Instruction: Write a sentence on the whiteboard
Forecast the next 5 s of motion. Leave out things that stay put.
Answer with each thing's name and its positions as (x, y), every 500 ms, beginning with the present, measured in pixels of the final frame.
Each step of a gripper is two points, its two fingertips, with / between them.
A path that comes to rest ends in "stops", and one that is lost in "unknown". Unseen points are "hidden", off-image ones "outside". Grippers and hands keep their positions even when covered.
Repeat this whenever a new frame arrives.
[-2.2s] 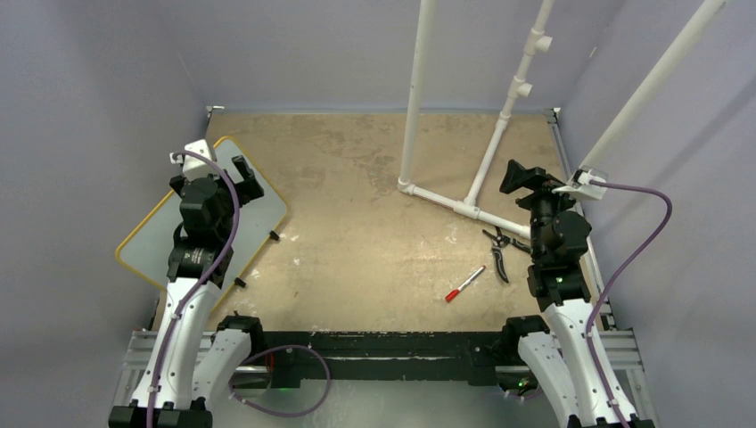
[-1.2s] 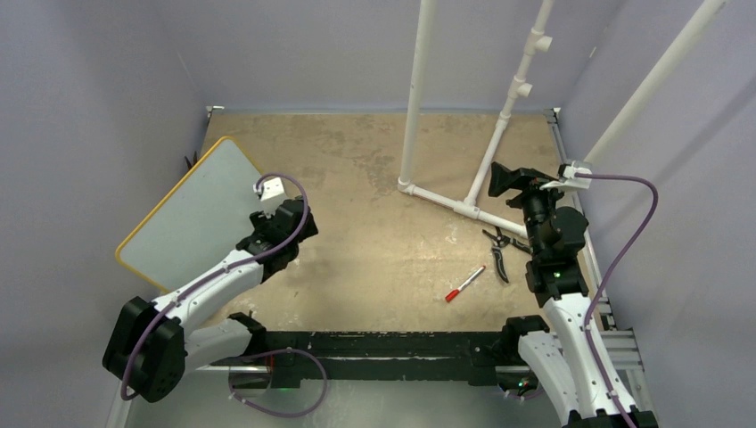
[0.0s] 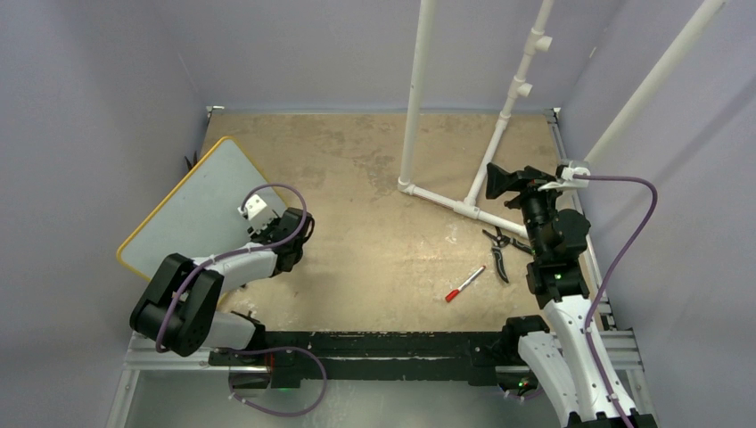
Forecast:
yellow-framed whiteboard: (207, 226) (211, 222) (217, 218) (265, 204) (326, 198) (340, 196) (351, 194) stops
white marker pen: (468, 281) (468, 281) (468, 281) (468, 281) (468, 281) (468, 281) (468, 281) (468, 281) (468, 281) (468, 281) (453, 261)
red marker cap: (452, 294) (452, 294) (452, 294) (452, 294) (452, 294) (452, 294) (452, 294) (452, 294) (452, 294) (451, 294) (434, 273)
robot's left gripper: (268, 237)/(276, 231) (272, 234)/(274, 233) (284, 236)/(286, 235) (325, 238)/(327, 237) (375, 240)/(377, 240) (395, 240)/(399, 240) (404, 249)/(428, 258) (437, 274)/(452, 292) (447, 285)/(459, 302) (451, 289)/(452, 291) (425, 276)/(426, 278)
robot's right gripper: (491, 162)/(525, 164) (489, 163)/(523, 164) (489, 163)/(523, 164) (489, 163)/(523, 164) (488, 163)/(522, 164) (488, 163)/(522, 165) (489, 164)/(522, 166) (488, 172)/(521, 174) (488, 173)/(521, 174) (488, 173)/(521, 174) (467, 182)/(496, 180)

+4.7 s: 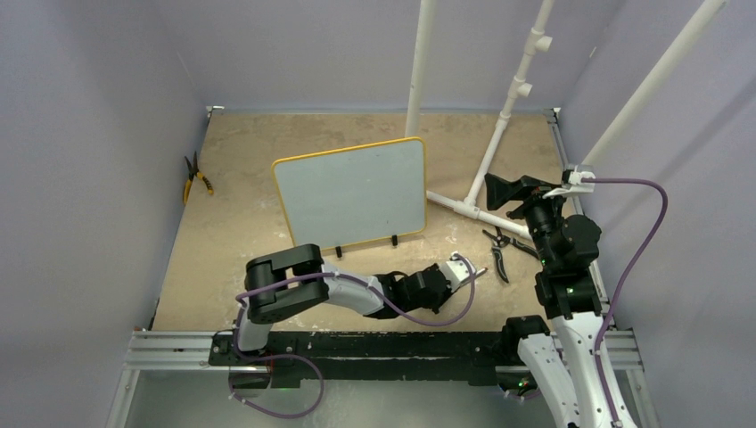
white marker pen: (468, 281) (445, 250) (420, 241) (414, 243) (415, 247) (415, 248) (415, 248) (415, 247) (419, 237) (434, 222) (473, 194)
red marker cap: (450, 293) (426, 263) (397, 252) (390, 253) (391, 257) (391, 259) (392, 260) (392, 257) (387, 249) (391, 249) (424, 263)
robot's left gripper: (451, 289)/(452, 291) (425, 273)/(426, 275) (389, 247)/(390, 249) (388, 254)/(389, 256) (390, 257)/(390, 259) (391, 257)/(391, 259) (387, 251)/(394, 269) (393, 263)/(394, 266) (385, 251)/(387, 254) (374, 256)/(375, 260) (409, 270)/(410, 272)
robot's right gripper: (488, 173)/(521, 174) (465, 184)/(493, 182) (434, 212)/(448, 204) (417, 238)/(421, 229) (412, 244)/(413, 238) (412, 243)/(412, 241) (411, 244)/(411, 243) (411, 246)/(411, 245) (419, 230)/(419, 229) (432, 220)/(433, 219) (471, 189)/(473, 188)

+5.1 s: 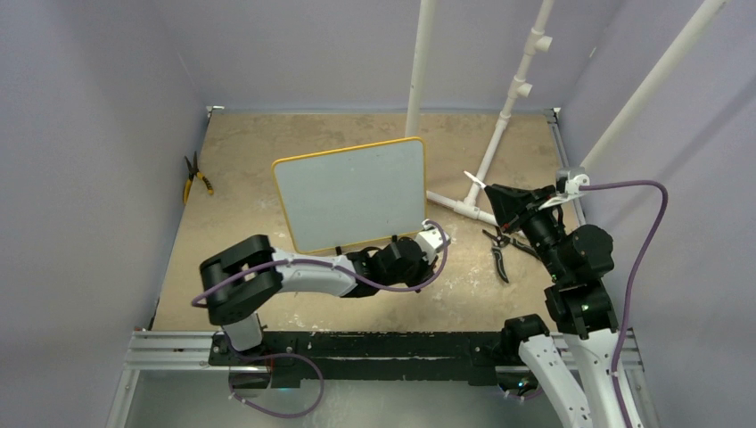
white marker pen: (484, 187) (491, 185) (491, 182) (486, 182) (469, 182) (404, 192) (337, 197) (315, 192) (306, 183) stops
red marker cap: (432, 267) (451, 274) (456, 276) (456, 277) (456, 277) (456, 277) hidden (456, 277) stops
robot's left gripper: (431, 271)/(433, 273) (450, 269)/(454, 273) (441, 256)/(457, 272) (399, 202)/(416, 217) (317, 141)/(339, 148) (270, 159)/(292, 159) (269, 169)/(289, 171) (272, 168)/(281, 169) stops
robot's right gripper: (489, 184)/(491, 183) (497, 182)/(500, 181) (497, 181)/(499, 181) (489, 180)/(491, 180) (466, 180)/(467, 179) (404, 191)/(405, 190) (338, 196)/(340, 195) (309, 188)/(311, 187) (304, 181)/(306, 180) (303, 178)/(305, 177) (307, 185)/(309, 184)

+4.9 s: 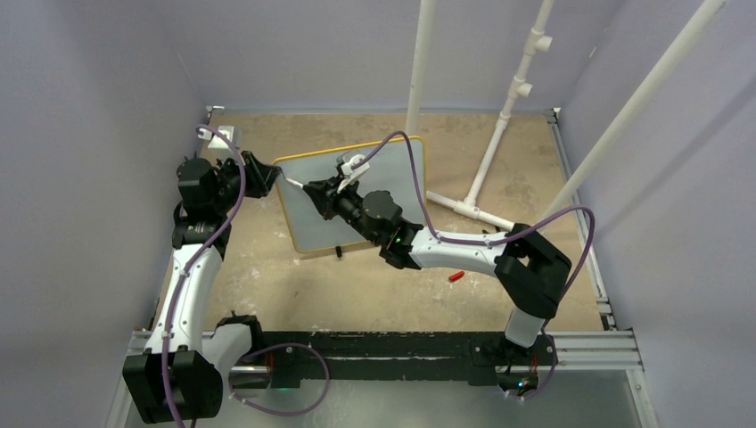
white marker pen: (306, 187) (309, 188) (312, 181) (312, 184) (311, 186) (311, 191) (313, 201) (314, 196) stops
robot's right gripper: (306, 183)/(308, 182) (309, 186)/(311, 185) (311, 178)/(314, 177) (311, 181)/(313, 179) (311, 182)/(313, 180) (309, 185)/(311, 184) (312, 195)/(314, 194) (313, 197)/(315, 196) (316, 192)/(318, 190) stops

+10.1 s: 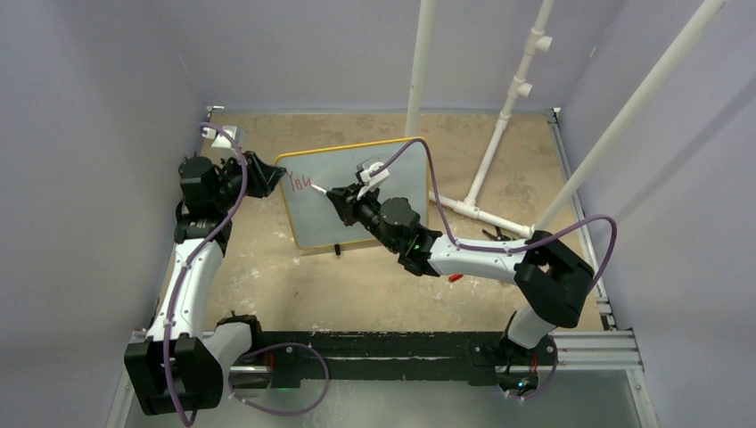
white marker pen: (331, 195) (333, 190) (332, 185) (336, 181) (337, 181) (337, 184) (338, 182) (342, 184) stops
robot's right gripper: (329, 189)/(331, 188) (333, 183)/(335, 181) (331, 179)/(333, 178) (335, 176)/(337, 175) (336, 177)/(339, 176) (336, 179)/(339, 178) (340, 176)/(342, 175) (342, 179)/(344, 178) stops

